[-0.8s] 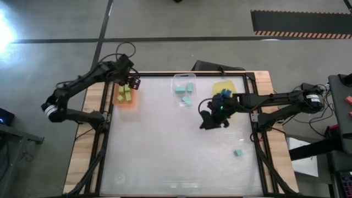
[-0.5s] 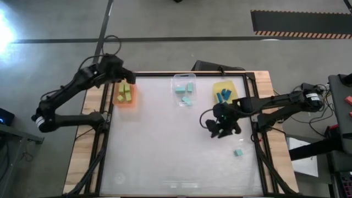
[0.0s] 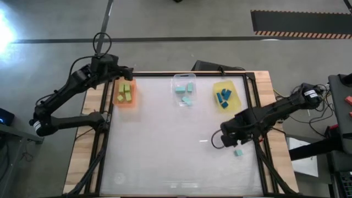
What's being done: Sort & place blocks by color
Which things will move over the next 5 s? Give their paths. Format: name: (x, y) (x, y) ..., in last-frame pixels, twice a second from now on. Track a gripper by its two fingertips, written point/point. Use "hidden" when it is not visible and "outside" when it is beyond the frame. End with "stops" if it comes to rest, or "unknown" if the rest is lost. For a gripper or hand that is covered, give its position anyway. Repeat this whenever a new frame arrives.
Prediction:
teal cube block: (238, 152) (238, 152) hidden hidden hidden hidden (182, 96) (180, 100) stops
robot's left gripper: (126, 67)/(133, 69) (129, 65)/(135, 66) (134, 58)/(139, 58) (147, 62)/(151, 64) (162, 76)/(163, 79) (161, 71)/(161, 74) (161, 71)/(161, 74) (161, 70)/(162, 73) (161, 82)/(161, 88) (142, 94)/(140, 98) (133, 104)/(133, 106)
robot's right gripper: (235, 147)/(241, 145) (236, 153)/(242, 151) (235, 153)/(240, 151) (228, 149)/(231, 148) (203, 110)/(206, 109) (184, 85)/(187, 83) (181, 92)/(183, 89) (180, 94)/(184, 91) (182, 95)/(184, 90) (198, 99)/(199, 94) (218, 103)/(218, 96)

